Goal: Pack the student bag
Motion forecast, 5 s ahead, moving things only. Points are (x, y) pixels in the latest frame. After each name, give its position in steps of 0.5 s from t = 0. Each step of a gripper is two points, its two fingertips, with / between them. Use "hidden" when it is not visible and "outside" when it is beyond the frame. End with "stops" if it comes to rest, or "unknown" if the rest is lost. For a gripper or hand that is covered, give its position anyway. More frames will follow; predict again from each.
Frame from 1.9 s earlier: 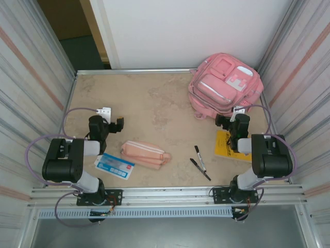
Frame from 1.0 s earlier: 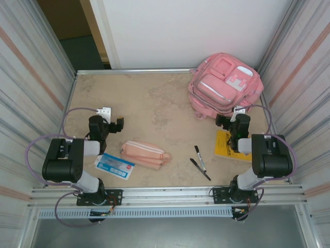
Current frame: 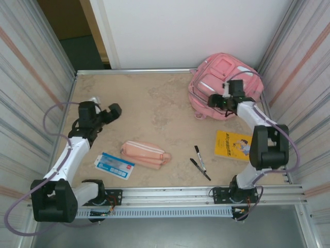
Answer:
pink backpack: (225, 86) (224, 86) (200, 96) (196, 96) stops
robot's left gripper: (102, 113)/(116, 105) (134, 126)/(150, 126) (139, 127)/(154, 126) (150, 120)/(164, 116) (158, 114)/(165, 112) (163, 110)/(163, 110) (161, 106)/(166, 105) (153, 111)/(161, 108) (157, 108)/(163, 106) (160, 105)/(160, 105) (161, 104)/(161, 104)
robot's right gripper: (210, 101)/(223, 103) (205, 106)/(205, 106) (166, 111)/(170, 110) (198, 118)/(206, 119) (204, 126)/(208, 128) (204, 127)/(208, 128) (204, 123)/(207, 124) (201, 127)/(203, 128) (205, 125)/(209, 126) (207, 124)/(210, 125) (207, 127)/(211, 129)

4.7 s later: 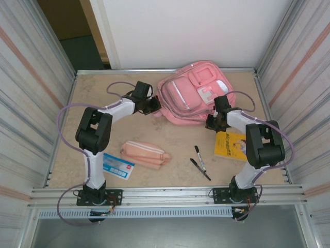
robot's left gripper: (161, 104)/(161, 104) (162, 104)/(162, 104) (162, 107)/(162, 107) (164, 110)/(164, 110) (163, 113)/(164, 112) (175, 120)/(182, 121) (183, 126)/(191, 129) (186, 125)/(186, 125) (187, 120)/(187, 120) (184, 121)/(190, 123) (183, 115)/(189, 119)
robot's right gripper: (207, 126)/(210, 127) (207, 127)/(210, 128) (204, 129)/(205, 129) (183, 131)/(183, 131) (182, 132)/(185, 132) (202, 121)/(209, 123) (201, 121)/(208, 122) (200, 121)/(208, 123) (195, 121)/(201, 127) (193, 122)/(193, 122) (191, 116)/(192, 116)

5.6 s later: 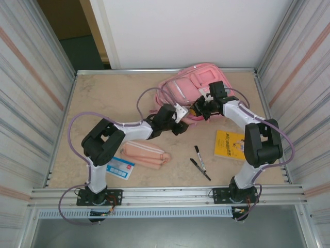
pink backpack: (195, 95) (193, 95) (191, 98) (189, 99) (190, 99) (190, 99) (189, 99) (186, 100) (185, 103) (185, 103) (183, 101)
robot's left gripper: (183, 117)/(188, 122) (178, 118)/(183, 123) (177, 117)/(182, 122) (173, 116)/(178, 121) (176, 116)/(181, 120) (178, 118)/(178, 118) (169, 117)/(169, 117) (172, 120)/(172, 120) (183, 126)/(183, 126) (184, 126)/(184, 126) (171, 121)/(171, 121)
robot's right gripper: (189, 110)/(189, 110) (188, 107)/(188, 107) (186, 111)/(186, 111) (185, 113)/(185, 113) (183, 114)/(183, 115) (185, 114)/(185, 114) (192, 113)/(192, 113) (193, 111)/(198, 116) (184, 117)/(189, 124) (185, 123)/(191, 131) (193, 122)/(193, 122)

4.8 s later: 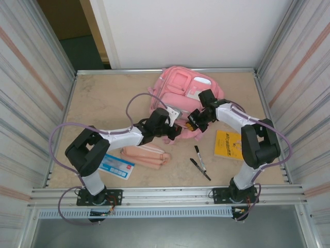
pink backpack: (185, 102) (179, 99) (184, 102) (183, 100) (182, 101) (180, 100) (177, 98) (175, 99) (175, 99) (175, 100) (171, 99)
robot's left gripper: (182, 126)/(182, 126) (165, 121)/(165, 121) (186, 123)/(186, 123) (166, 119)/(166, 119) (180, 124)/(180, 124) (182, 124)/(182, 124) (154, 112)/(154, 112) (145, 109)/(150, 110) (170, 107)/(176, 114) (183, 104)/(190, 117) (181, 106)/(181, 107)
robot's right gripper: (186, 127)/(187, 127) (190, 115)/(194, 120) (191, 123)/(196, 130) (197, 121)/(197, 121) (193, 121)/(198, 129) (192, 127)/(193, 129) (192, 122)/(192, 122) (180, 127)/(182, 129) (190, 111)/(207, 118) (217, 110)/(232, 120) (211, 114)/(225, 122)

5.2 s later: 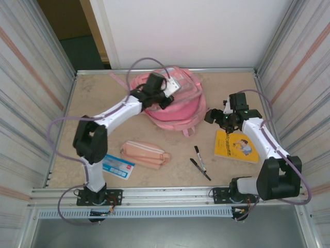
pink backpack: (170, 98) (168, 104) (163, 98) (157, 96) (157, 96) (157, 96) (155, 97) stops
yellow book: (237, 146) (237, 146) (237, 146) (205, 137) (201, 137) (199, 137) (201, 133) (201, 133) (199, 132) (193, 119) (179, 104)
robot's left gripper: (172, 94)/(172, 94) (164, 85)/(165, 86) (164, 97)/(164, 97) (151, 95)/(158, 99) (185, 110)/(190, 116) (194, 115)/(200, 123) (191, 121)/(198, 127) (188, 126)/(198, 130) (190, 128)/(198, 129) (194, 125)/(196, 125) (176, 101)/(177, 100)
robot's right gripper: (206, 118)/(218, 125) (200, 122)/(214, 128) (219, 135)/(228, 141) (190, 133)/(196, 135) (201, 132)/(211, 137) (211, 142)/(217, 149) (218, 125)/(222, 131) (215, 130)/(220, 136) (207, 137)/(209, 139) (203, 131)/(209, 137) (187, 119)/(197, 126)

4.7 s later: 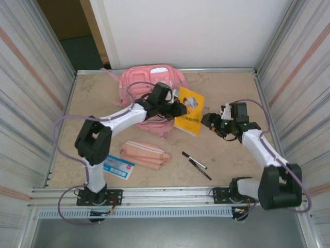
yellow book: (189, 111) (177, 103) (178, 104) (196, 96) (207, 94) (207, 95) (197, 106) (188, 112) (179, 109) (166, 102) (167, 102)
robot's left gripper: (187, 111)/(189, 110) (177, 103)/(178, 102) (178, 105)/(178, 103) (159, 99)/(163, 95) (156, 106)/(163, 111) (157, 107)/(160, 109) (160, 94)/(160, 94) (156, 81)/(156, 81) (160, 82)/(160, 82) stops
robot's right gripper: (200, 121)/(208, 128) (187, 115)/(194, 129) (186, 113)/(186, 114) (200, 105)/(200, 106) (214, 101)/(215, 102) (214, 103)/(214, 105) (206, 117)/(207, 118) (196, 119)/(197, 121) (186, 116)/(186, 117) (174, 108)/(174, 109) (176, 108)/(176, 110)

